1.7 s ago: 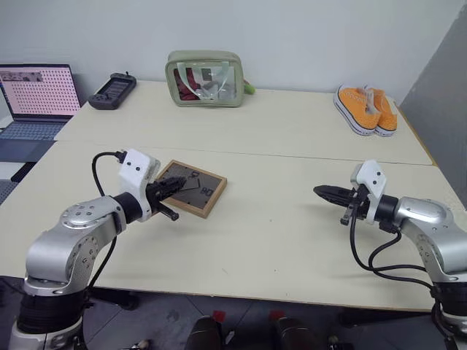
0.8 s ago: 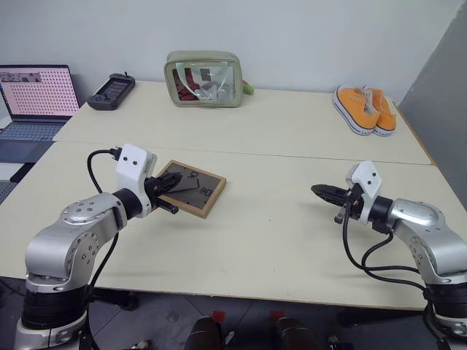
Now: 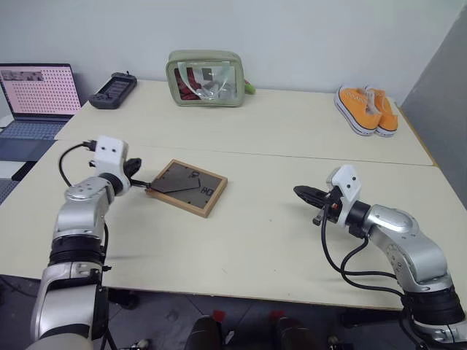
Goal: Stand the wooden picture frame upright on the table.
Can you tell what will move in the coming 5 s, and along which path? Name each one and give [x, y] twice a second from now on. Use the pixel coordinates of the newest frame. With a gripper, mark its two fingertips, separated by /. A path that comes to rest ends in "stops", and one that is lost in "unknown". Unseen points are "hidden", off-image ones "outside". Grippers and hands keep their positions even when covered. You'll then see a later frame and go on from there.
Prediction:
wooden picture frame: [188, 188] [188, 188] [188, 188] [204, 192] [230, 197] [251, 201] [251, 201] [251, 201] [251, 199] [258, 198] [258, 198]
left gripper: [139, 159]/[142, 160] [144, 166]/[147, 168] [150, 174]/[153, 176] [171, 180]/[173, 182] [197, 184]/[198, 186] [214, 192]/[215, 194] [207, 210]/[208, 212] [224, 212]/[224, 214] [228, 206]/[228, 208] [232, 196]/[232, 199] [234, 192]/[234, 194]
right gripper: [293, 190]/[295, 187] [297, 188]/[299, 186] [301, 187]/[303, 185] [304, 187]/[305, 185] [308, 188]/[310, 185] [308, 189]/[309, 187] [292, 191]/[294, 189] [289, 185]/[291, 183] [281, 193]/[282, 191] [286, 203]/[287, 201] [296, 198]/[297, 196]

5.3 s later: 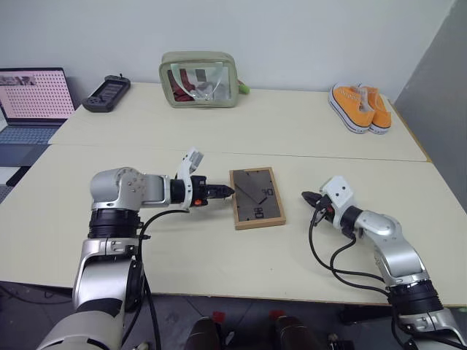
wooden picture frame: [257, 198] [257, 198] [257, 198] [245, 193] [244, 192] [247, 189] [250, 157] [253, 123] [263, 127] [265, 127] [260, 127]
left gripper: [234, 190]/[234, 192] [235, 200]/[232, 205] [241, 204]/[233, 212] [248, 206]/[235, 214] [247, 206]/[236, 212] [241, 201]/[235, 205] [239, 179]/[233, 182] [238, 155]/[231, 158] [246, 158]/[239, 160] stops
right gripper: [301, 194]/[303, 192] [296, 195]/[297, 193] [285, 200]/[286, 198] [270, 199]/[271, 196] [273, 199]/[275, 197] [273, 199]/[274, 197] [279, 160]/[286, 154] [285, 119]/[299, 107] [269, 122]/[283, 112] [260, 120]/[277, 112] [271, 125]/[285, 123]

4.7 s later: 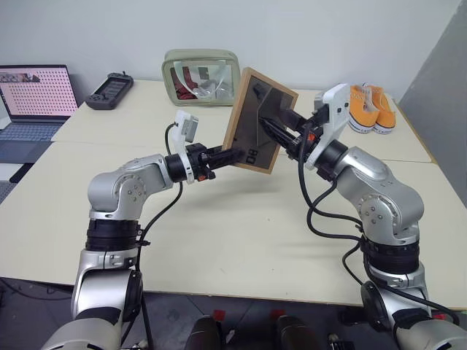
wooden picture frame: [258, 121] [261, 133] [264, 145] [266, 156] [269, 162] [269, 167] [270, 169] [273, 166] [272, 165] [269, 169] [265, 172]
left gripper: [244, 153]/[238, 156] [246, 161]/[239, 164] [248, 169]/[241, 172] [249, 177]/[242, 179] [252, 182]/[244, 185] [253, 185]/[245, 188] [252, 188]/[245, 190] [254, 185]/[246, 188] [253, 185]/[245, 188] [255, 185]/[242, 190] [245, 175]/[225, 177]
right gripper: [259, 118]/[278, 111] [281, 132]/[291, 133] [303, 145]/[305, 155] [317, 154]/[311, 170] [304, 143]/[298, 163] [298, 141]/[295, 166] [293, 148]/[294, 170] [292, 149]/[296, 166] [291, 148]/[296, 165] [288, 151]/[294, 167] [285, 154]/[291, 171]

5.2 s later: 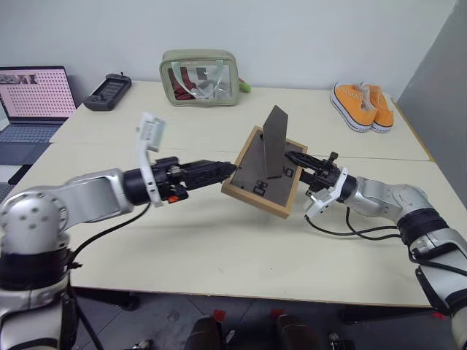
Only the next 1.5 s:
wooden picture frame: [265, 171] [250, 144] [251, 159] [254, 170]
left gripper: [236, 168]/[216, 167] [207, 182]/[184, 173] [197, 185]/[173, 175] [191, 185]/[165, 175]
right gripper: [285, 154]/[291, 171] [257, 171]/[267, 160] [254, 185]/[265, 175] [250, 195]/[265, 187]

